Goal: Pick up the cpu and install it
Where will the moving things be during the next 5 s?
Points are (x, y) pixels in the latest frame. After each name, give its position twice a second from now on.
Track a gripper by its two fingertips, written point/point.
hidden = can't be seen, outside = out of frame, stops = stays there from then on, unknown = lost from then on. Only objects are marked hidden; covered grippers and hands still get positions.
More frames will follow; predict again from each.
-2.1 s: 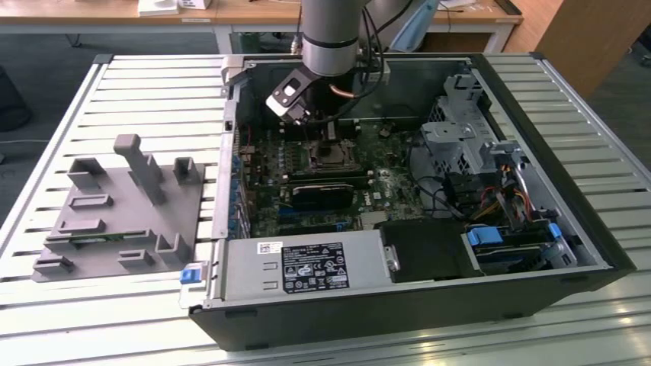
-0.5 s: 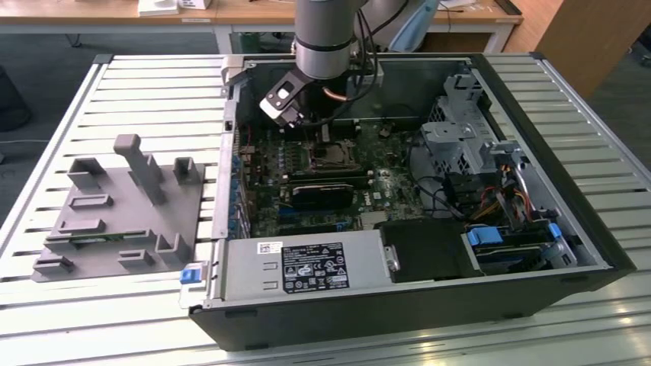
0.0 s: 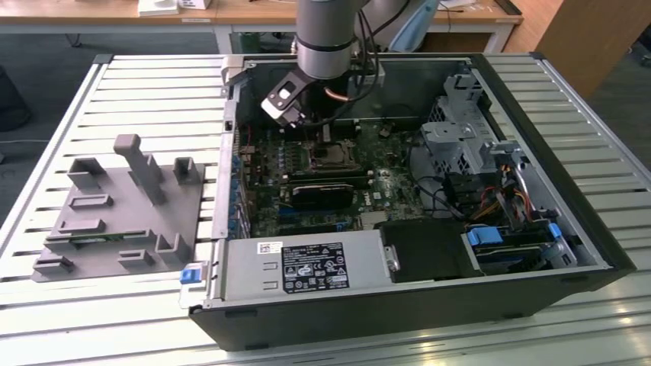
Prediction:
gripper: (320, 159)/(320, 159) (321, 158)/(321, 158) (322, 156)/(322, 156) (327, 156)/(326, 156) (329, 156)/(329, 156) (330, 156)/(330, 155) (330, 153)/(330, 153) (331, 146)/(331, 146) (331, 137)/(331, 137) (332, 128)/(332, 127) (332, 126)/(332, 126)

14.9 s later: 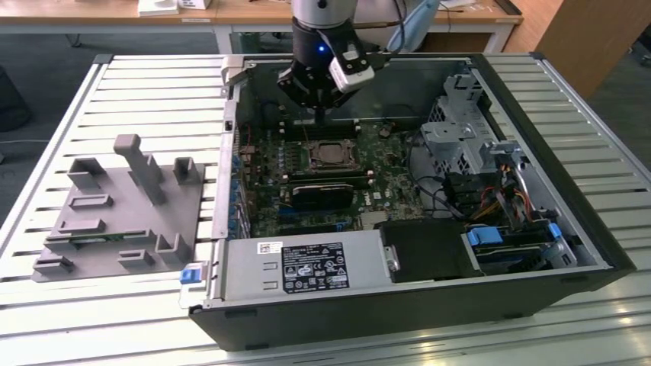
metal CPU socket lever: (306, 134) (306, 134) (306, 134) (306, 134) (306, 134) (306, 134) (306, 134) (307, 133) (316, 134) (324, 134) (324, 134)
gripper: (320, 129)/(319, 129) (313, 130)/(312, 130) (306, 132)/(306, 132) (300, 134)/(300, 134) (296, 132)/(296, 132) (294, 129)/(293, 129) (293, 126)/(293, 126) (298, 126)/(297, 126) (308, 125)/(308, 125) (317, 125)/(317, 125) (317, 125)/(317, 125)

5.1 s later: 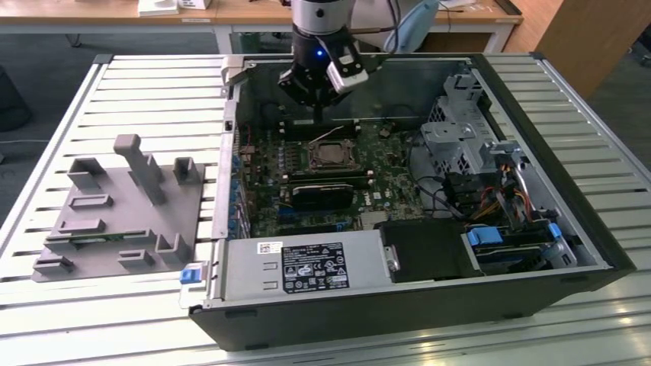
gripper: (317, 125)/(317, 125) (319, 126)/(319, 126) (323, 129)/(323, 129) (324, 132)/(323, 132) (326, 133)/(326, 133) (329, 133)/(329, 133) (332, 134)/(332, 134) (334, 136)/(334, 136) stops

